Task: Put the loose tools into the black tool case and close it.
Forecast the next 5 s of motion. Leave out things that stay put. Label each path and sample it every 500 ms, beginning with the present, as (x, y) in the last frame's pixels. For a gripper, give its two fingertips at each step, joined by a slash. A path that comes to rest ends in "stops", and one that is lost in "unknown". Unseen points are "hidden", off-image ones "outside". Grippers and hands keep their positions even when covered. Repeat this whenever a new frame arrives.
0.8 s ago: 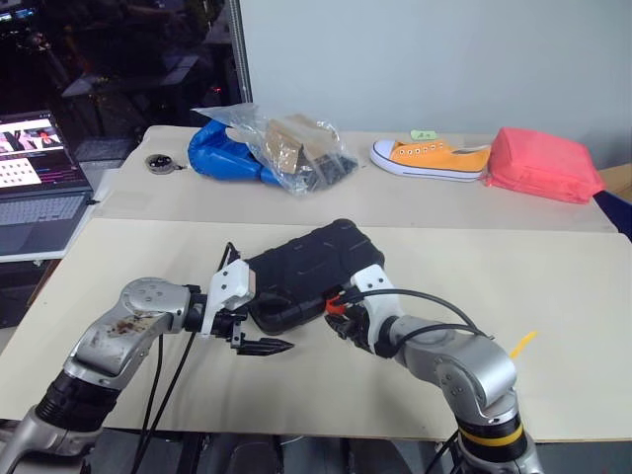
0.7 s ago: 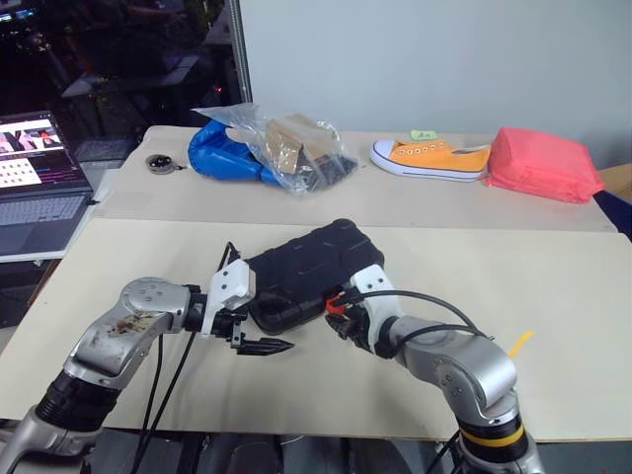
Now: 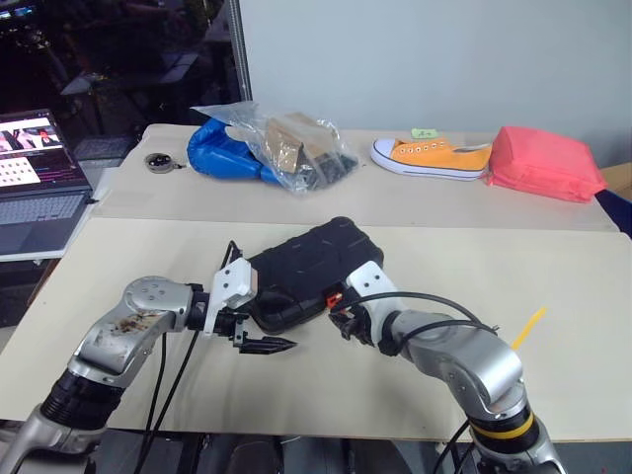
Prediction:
left gripper: (297, 344)/(294, 300) (302, 344)/(299, 300) (304, 343)/(300, 299) (303, 343)/(300, 299) (304, 343)/(300, 299) (305, 343)/(301, 299) (306, 343)/(302, 299) (308, 343)/(304, 300) stops
right gripper: (329, 314)/(340, 290) (330, 314)/(341, 291) (319, 325)/(343, 299) (327, 322)/(356, 301) (323, 321)/(349, 302) (326, 317)/(349, 300) (329, 314)/(348, 299) (337, 319)/(356, 303) (342, 309)/(376, 288) (334, 303)/(360, 285) (333, 282)/(369, 285)

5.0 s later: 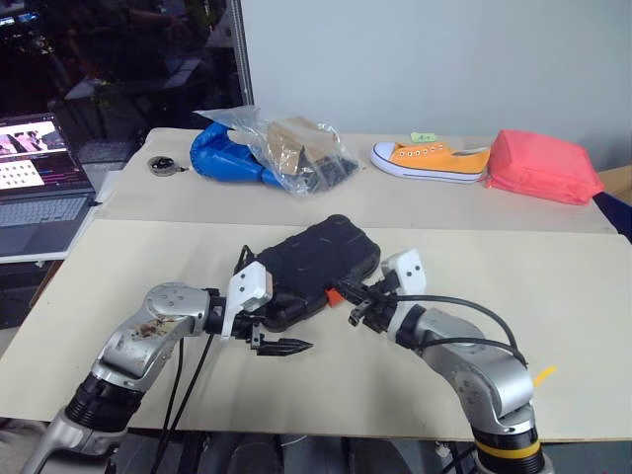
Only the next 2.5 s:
left gripper: (313, 345)/(306, 302) (313, 346)/(306, 304) (314, 347)/(307, 307) (314, 349)/(307, 309) (316, 355)/(308, 314) (318, 360)/(309, 318)
right gripper: (333, 282)/(369, 285) (327, 286)/(354, 290) (326, 289)/(354, 293) (327, 290)/(354, 294) (322, 289)/(349, 292) (320, 288)/(348, 291)

